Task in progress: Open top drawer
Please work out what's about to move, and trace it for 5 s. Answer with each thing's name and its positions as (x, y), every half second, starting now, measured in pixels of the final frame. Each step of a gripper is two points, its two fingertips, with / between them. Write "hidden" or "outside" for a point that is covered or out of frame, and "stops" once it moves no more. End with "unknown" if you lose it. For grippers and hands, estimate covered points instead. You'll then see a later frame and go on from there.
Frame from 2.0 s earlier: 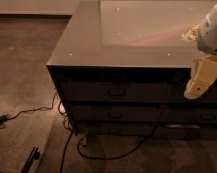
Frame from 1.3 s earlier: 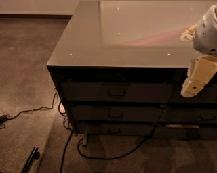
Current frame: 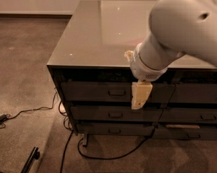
robot gripper: (125, 55)/(134, 108) (125, 56)/(134, 107) (125, 59)/(134, 108) (124, 65)/(133, 110) (125, 73)/(133, 114) (123, 74)/(134, 114) (118, 75)/(135, 113) (120, 76)/(137, 113) (126, 74)/(140, 110) (130, 73)/(141, 109) (134, 75)/(143, 110)

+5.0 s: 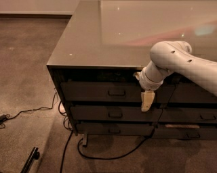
grey drawer with metal handle: (117, 84) (117, 84) (117, 84) (117, 84) (117, 84) (117, 86) (117, 90) (118, 97) stops
green chip bag: (113, 74) (113, 74) (113, 74) (113, 74) (113, 74) (113, 75) (114, 79) (114, 88) (114, 90) (114, 90) (114, 88)
robot gripper: (134, 75)/(143, 110) (131, 75)/(140, 110) (129, 74)/(137, 109) (130, 78)/(137, 112) (133, 80)/(139, 113) (135, 83)/(139, 111) (134, 88)/(137, 107) (135, 99)/(138, 108) (136, 101)/(138, 110) (136, 101)/(139, 111) (134, 94)/(140, 115)

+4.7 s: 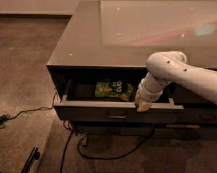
grey drawer with metal handle: (118, 98) (118, 96) (118, 96) (118, 98) (118, 100) (118, 102) (118, 104) (118, 103) (118, 101) (118, 101) (118, 104)
green chip bag: (114, 89) (114, 87) (114, 88) (114, 90) (114, 92) (114, 94) (114, 96) (114, 95) (114, 93) (114, 93) (114, 96)
robot gripper: (136, 100)/(138, 110) (133, 90)/(141, 118) (132, 91)/(141, 119) (133, 97)/(139, 119) (134, 103)/(138, 118) (135, 106)/(139, 121) (136, 109)/(141, 124) (137, 107)/(144, 128) (141, 98)/(155, 139) (140, 99)/(154, 140) (142, 106)/(154, 141)

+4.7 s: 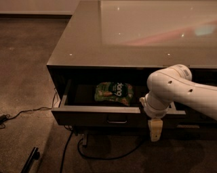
grey drawer with metal handle: (118, 101) (118, 105) (118, 110) (118, 112) stops
green chip bag: (114, 93) (114, 98) (114, 104) (114, 107) (114, 107) (114, 107) (114, 107) stops
robot gripper: (140, 100)/(154, 140) (143, 109)/(154, 141) (146, 118)/(153, 141) (147, 123)/(153, 141) (147, 123)/(153, 141) (149, 125)/(154, 145) (151, 124)/(160, 159) (153, 121)/(166, 172) (153, 118)/(166, 171) (153, 114)/(164, 167) (152, 107)/(163, 160)

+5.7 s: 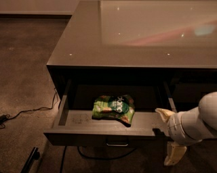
grey drawer with metal handle: (118, 114) (118, 114) (118, 114) (118, 114) (118, 114) (118, 114) (118, 114) (118, 114) (118, 115) (118, 116) (118, 118)
green chip bag: (114, 108) (114, 108) (114, 108) (114, 108) (114, 108) (114, 108) (114, 108) (114, 109) (114, 109) (114, 111) (114, 113)
robot gripper: (156, 110)/(166, 164) (160, 106)/(166, 160) (156, 103)/(158, 143) (148, 110)/(148, 127) (141, 112)/(142, 117) (136, 112)/(137, 117) (131, 112)/(132, 117) (131, 116)/(131, 121) (132, 121)/(133, 125) (134, 123)/(135, 128) (137, 125)/(138, 130)

